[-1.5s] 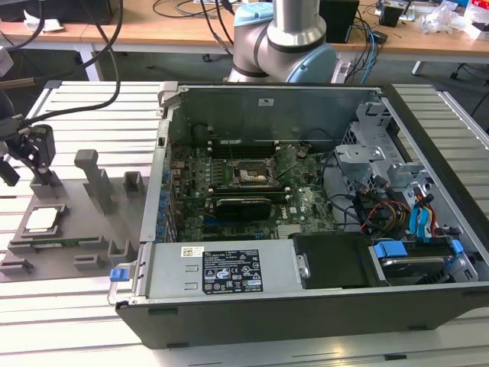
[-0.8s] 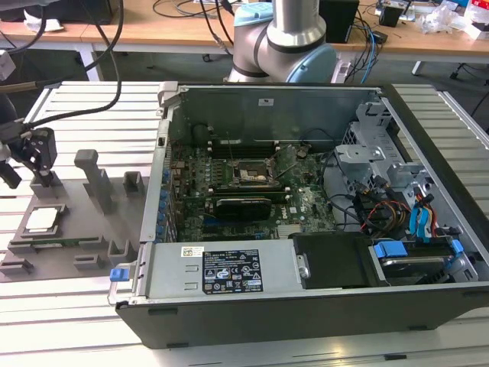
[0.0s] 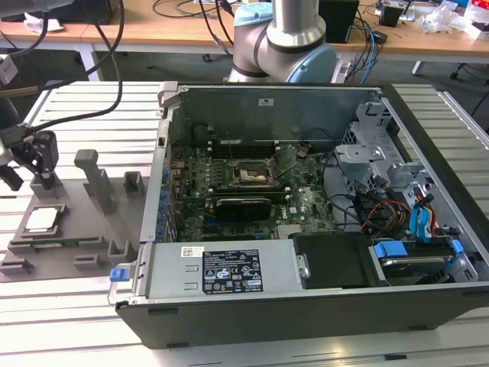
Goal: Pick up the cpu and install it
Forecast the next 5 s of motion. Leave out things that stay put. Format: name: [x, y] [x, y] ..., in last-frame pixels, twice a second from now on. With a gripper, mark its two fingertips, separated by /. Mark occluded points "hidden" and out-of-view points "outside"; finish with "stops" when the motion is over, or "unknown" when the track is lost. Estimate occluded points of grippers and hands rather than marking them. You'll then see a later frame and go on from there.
gripper: [62, 201]/[35, 202] [63, 202]/[36, 203] [64, 203]/[37, 205] [65, 204]/[38, 206] [66, 206]/[39, 207] [67, 207]/[40, 208] [67, 208]/[41, 209] [68, 209]/[42, 210] [69, 210]/[43, 212] stops

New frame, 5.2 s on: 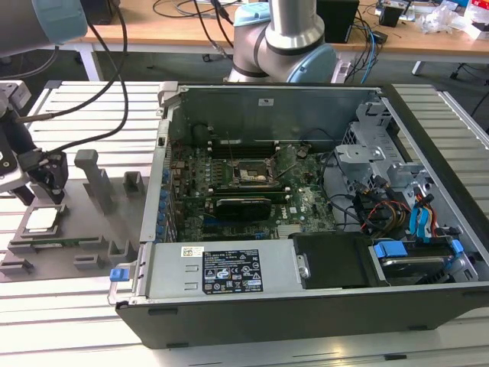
gripper: [71, 213]/[45, 214] [72, 214]/[46, 216] [68, 218]/[42, 220] [66, 222]/[41, 223] [67, 221]/[40, 223] [69, 221]/[36, 223] [70, 223]/[36, 226] [71, 225]/[38, 229] [73, 227]/[41, 231] stops

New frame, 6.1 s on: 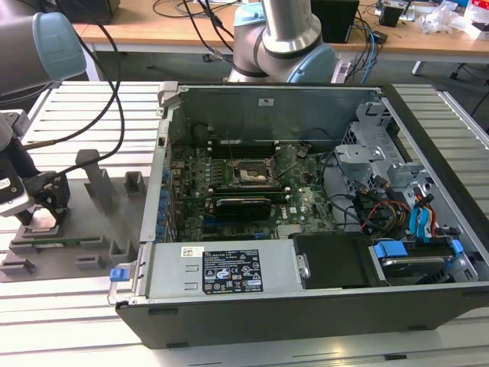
square silver CPU: [42, 219] [42, 219] [42, 219] [43, 219] [43, 219] [42, 218] [40, 216] [39, 213] [37, 211] [36, 209] [34, 208]
gripper: [71, 229]/[46, 232] [73, 229]/[44, 232] [73, 230]/[45, 232] [72, 230]/[47, 233] [72, 231]/[48, 233] [72, 230]/[47, 233] [70, 227]/[45, 230] [68, 225]/[43, 228] [67, 224]/[41, 226] stops

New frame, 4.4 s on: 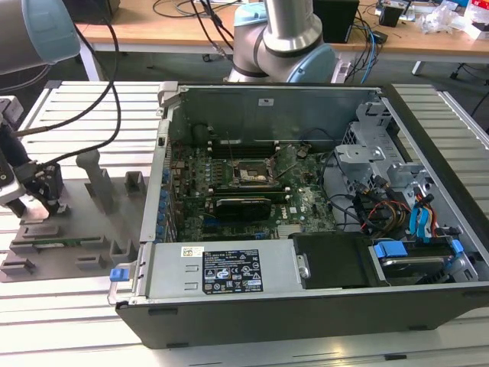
square silver CPU: [36, 209] [35, 208] [33, 207] [32, 205] [30, 203] [29, 202] [27, 200] [26, 199] [24, 197] [22, 194] [20, 192]
gripper: [66, 223]/[40, 225] [65, 221]/[39, 224] [64, 220]/[38, 223] [63, 219]/[37, 221] [62, 217]/[35, 220] [60, 216]/[34, 218] [59, 215]/[33, 217] [58, 213]/[31, 216] [57, 212]/[30, 215] [56, 210]/[28, 212] [53, 207]/[26, 210]

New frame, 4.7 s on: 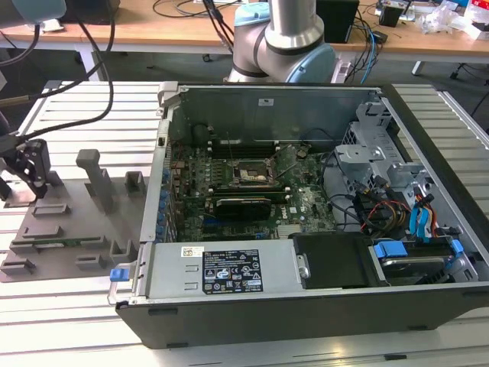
square silver CPU: [21, 193] [19, 190] [16, 187] [14, 183] [12, 181] [7, 175] [4, 170] [3, 167] [0, 164] [0, 158] [0, 153]
gripper: [55, 209]/[27, 211] [52, 206]/[24, 208] [50, 202]/[21, 205] [48, 200]/[19, 203] [47, 199]/[18, 201] [41, 192]/[12, 195] [40, 190]/[10, 193] [38, 188]/[7, 191] [36, 185]/[5, 187] [32, 181]/[1, 184] [29, 177]/outside

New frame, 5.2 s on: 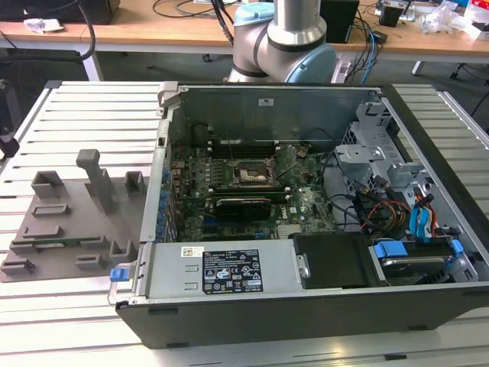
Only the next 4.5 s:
square silver CPU: [0, 151] hidden hidden hidden hidden [3, 135] [14, 135] [31, 135] [44, 134] [57, 134]
gripper: [28, 176]/outside [25, 172]/outside [21, 167]/outside [18, 162]/outside [24, 162]/outside [42, 162]/[9, 164] [57, 161]/[24, 164] [71, 160]/[38, 163] [82, 160]/[49, 163] [93, 160]/[61, 162]

